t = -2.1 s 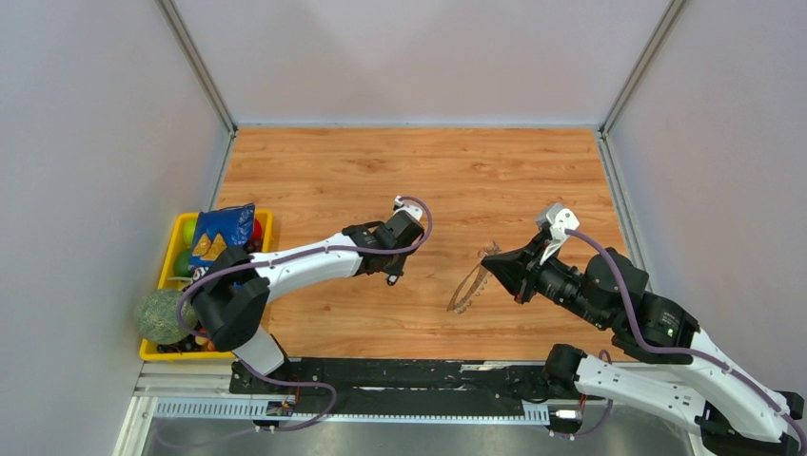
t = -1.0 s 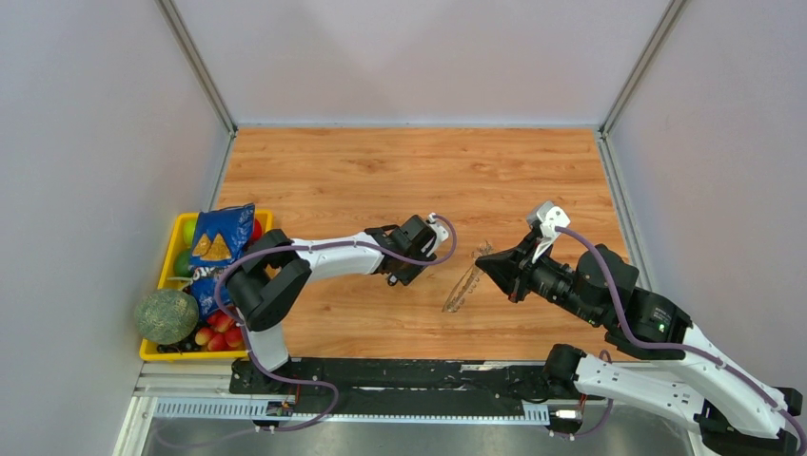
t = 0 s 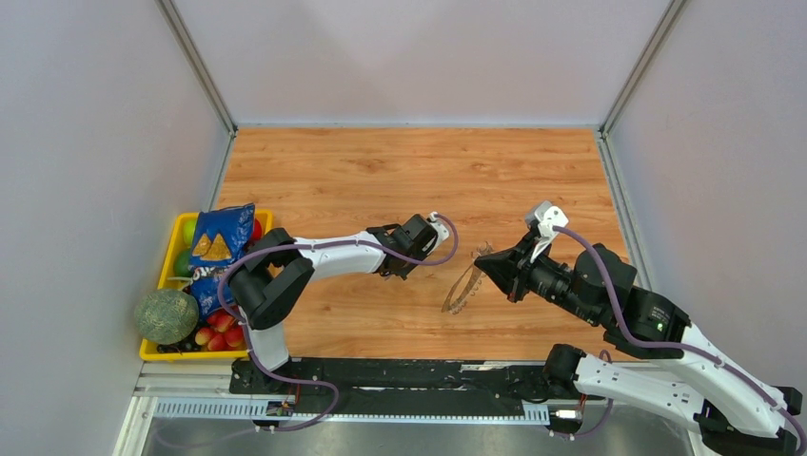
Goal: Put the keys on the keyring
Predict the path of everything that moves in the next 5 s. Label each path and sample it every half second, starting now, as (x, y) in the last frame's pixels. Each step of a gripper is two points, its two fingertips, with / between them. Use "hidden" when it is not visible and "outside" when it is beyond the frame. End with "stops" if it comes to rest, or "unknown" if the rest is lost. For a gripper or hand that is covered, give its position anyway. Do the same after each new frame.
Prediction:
large metal keyring with small loops: (467, 281) (459, 282) (440, 289) (425, 308) (415, 316) (406, 313) (402, 309) (402, 307) (401, 303) (403, 298) (407, 295)
small black-headed key: (387, 275) (402, 264) (408, 261) (406, 278) (399, 294) (396, 294) (394, 292) (391, 291) (395, 289) (395, 285) (396, 282)
robot's left gripper: (401, 265)/(401, 265) (411, 248)/(411, 248) (413, 249)/(413, 249) (409, 265)/(409, 265) (400, 285)/(400, 285) (397, 284)/(397, 284) (395, 282)/(395, 282) (392, 282)/(392, 282) (394, 280)/(394, 280) stops
robot's right gripper: (476, 260)/(476, 260) (468, 262)/(468, 262) (447, 269)/(447, 269) (430, 288)/(430, 288) (419, 297)/(419, 297) (411, 291)/(411, 291) (406, 289)/(406, 289) (403, 283)/(403, 283) (407, 279)/(407, 279) (408, 271)/(408, 271) (407, 267)/(407, 267)

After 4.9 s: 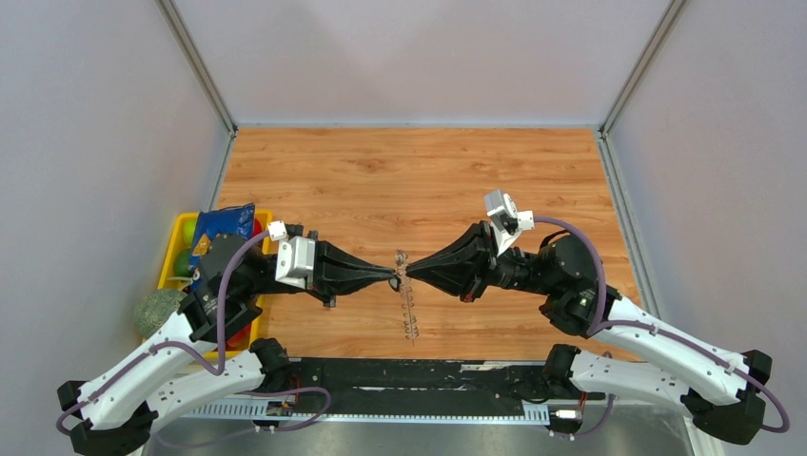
large metal keyring with small loops: (407, 296) (407, 286) (404, 291) (403, 293) (403, 295) (406, 297) (404, 294) (397, 297) (388, 304) (394, 312) (396, 316)
small black-headed key: (395, 282) (401, 278) (399, 277) (398, 280) (397, 283) (398, 285) (396, 282) (389, 286) (380, 295) (384, 301) (387, 306)
robot's left gripper: (394, 274)/(394, 274) (395, 266)/(395, 285) (387, 253)/(390, 280) (394, 255)/(394, 280) (399, 265)/(399, 276) (403, 273)/(403, 273) (402, 269)/(402, 269) (397, 271)/(397, 271) (386, 285)/(386, 285) (390, 293)/(390, 293) (392, 300)/(392, 300)
robot's right gripper: (408, 267)/(408, 267) (409, 259)/(409, 259) (408, 262)/(408, 262) (408, 266)/(408, 266) (406, 270)/(406, 270) (406, 270)/(406, 270) (410, 277)/(411, 267) (417, 276)/(419, 257) (414, 289)/(415, 271) (409, 299)/(409, 284) (410, 308)/(410, 293)

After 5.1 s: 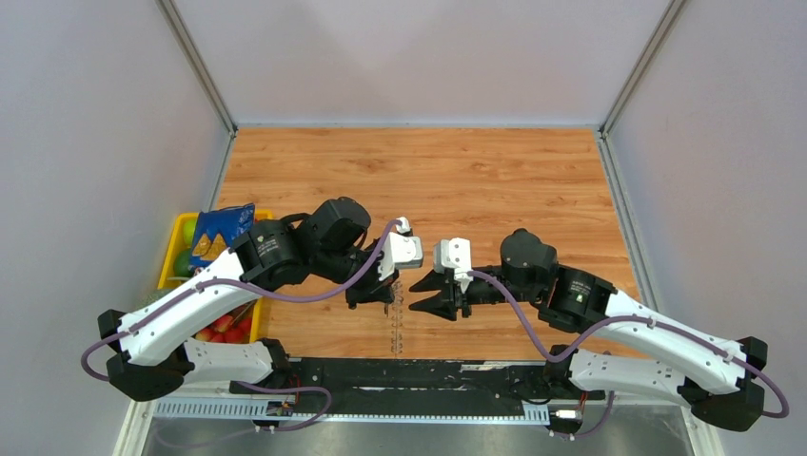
large metal keyring with small loops: (396, 316) (394, 317) (396, 322) (394, 322) (394, 322) (395, 323) (395, 324) (391, 321) (392, 318) (407, 313) (425, 303)
small black-headed key: (387, 307) (386, 309) (385, 311) (383, 311) (382, 311) (382, 312) (382, 312) (381, 312) (386, 311) (402, 301) (418, 286)
robot's left gripper: (393, 301)/(393, 301) (392, 302)/(392, 302) (390, 305)/(390, 305) (389, 304)/(389, 304) (389, 304)/(389, 304) (388, 305)/(388, 305) (388, 305)/(388, 305) (386, 306)/(386, 306) (387, 299)/(387, 306) (384, 280)/(384, 295) (398, 268)/(398, 284)
robot's right gripper: (409, 306)/(409, 291) (400, 300)/(400, 288) (395, 301)/(395, 290) (391, 302)/(391, 294) (390, 303)/(390, 297) (390, 304)/(390, 298) (389, 303)/(389, 299) (388, 301)/(388, 301) (389, 299)/(389, 299) (410, 290)/(410, 290) (430, 272)/(430, 272)

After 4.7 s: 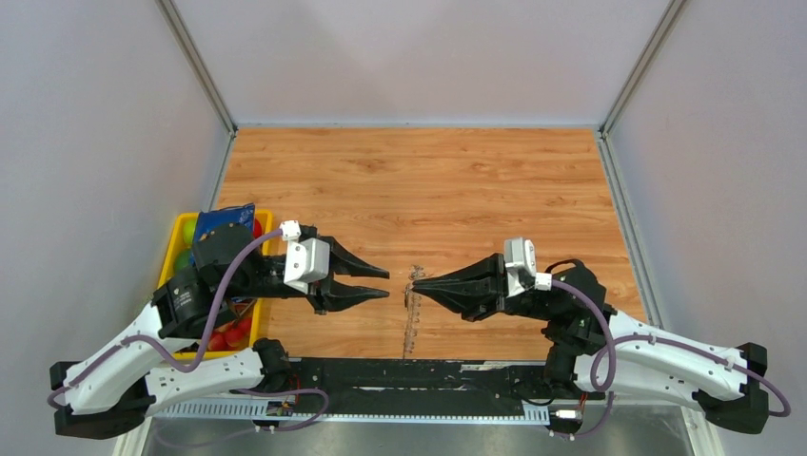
large metal keyring with small loops: (412, 311) (431, 299) (426, 297) (417, 297) (414, 293) (410, 295) (411, 294) (411, 293) (412, 292) (412, 290) (406, 292)
small black-headed key: (407, 297) (424, 281) (418, 279) (411, 281) (408, 279) (405, 280) (405, 281) (404, 281) (407, 280) (410, 278) (399, 279)
robot's left gripper: (391, 276)/(391, 292) (398, 263)/(399, 279) (401, 248)/(401, 266) (411, 254)/(409, 271) (403, 260)/(402, 274) (405, 262)/(404, 272) (409, 262)/(408, 270) (409, 263)/(408, 271) (409, 267)/(409, 267) (410, 264)/(410, 264) (402, 265)/(402, 265)
robot's right gripper: (414, 286)/(414, 286) (437, 267)/(437, 267) (433, 265)/(433, 265) (426, 270)/(426, 270) (420, 264)/(420, 264) (418, 265)/(418, 265) (419, 265)/(419, 265) (416, 265)/(416, 265) (414, 264)/(414, 264) (417, 261)/(420, 250) (425, 248)/(432, 225)

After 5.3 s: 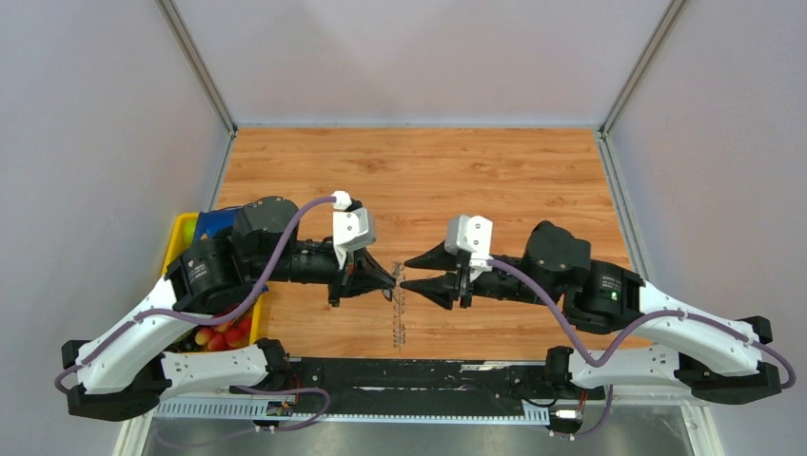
large metal keyring with small loops: (398, 306) (387, 320) (390, 324) (391, 325) (389, 328) (387, 325) (385, 328) (386, 324) (398, 312) stops
small black-headed key: (387, 293) (372, 309) (371, 314) (372, 315) (369, 316) (368, 316) (366, 316) (378, 308) (384, 290) (381, 297) (381, 301)
robot's left gripper: (395, 284)/(395, 284) (384, 303)/(384, 303) (383, 308)/(383, 308) (383, 309)/(383, 309) (380, 310)/(380, 310) (379, 310)/(379, 310) (377, 311)/(377, 311) (376, 305)/(376, 312) (382, 286)/(382, 296) (379, 276)/(380, 291) (380, 287)/(379, 303)
robot's right gripper: (402, 282)/(406, 263) (405, 310)/(406, 295) (392, 314)/(392, 301) (386, 309)/(386, 296) (383, 308)/(383, 298) (381, 305)/(382, 301) (379, 305)/(379, 304) (382, 301)/(382, 301) (389, 287)/(389, 287) stops

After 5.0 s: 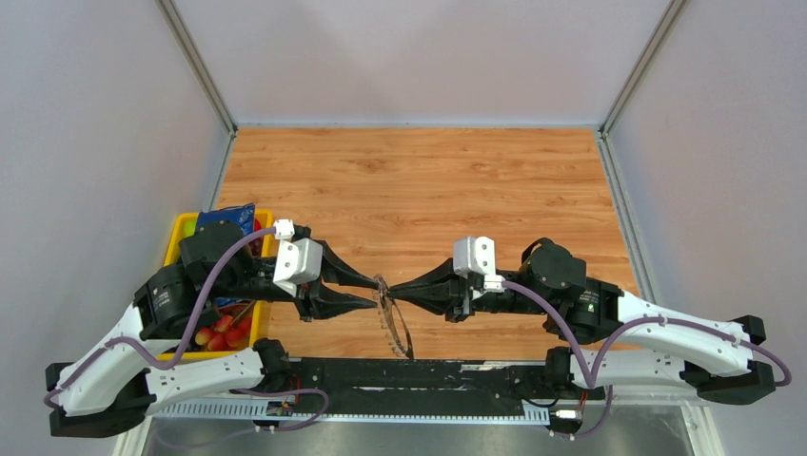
large metal keyring with small loops: (395, 317) (390, 316) (388, 315) (390, 313) (393, 309) (386, 305) (387, 303) (392, 305) (399, 303) (395, 305) (383, 302)
robot's left gripper: (380, 287)/(379, 303) (382, 288)/(382, 301) (385, 292)/(385, 292) (384, 294)/(384, 295) (383, 290)/(383, 292) (384, 285)/(384, 288) (384, 282)/(383, 289) (387, 282)/(387, 290) (395, 277)/(393, 289) (387, 278)/(383, 302) (376, 267)/(374, 295)
robot's right gripper: (389, 292)/(389, 292) (388, 293)/(388, 293) (388, 288)/(388, 288) (388, 291)/(388, 291) (387, 283)/(387, 283) (387, 276)/(387, 276) (386, 272)/(386, 272) (386, 272)/(386, 272) (389, 267)/(389, 267) (382, 270)/(382, 270) (380, 274)/(380, 274)

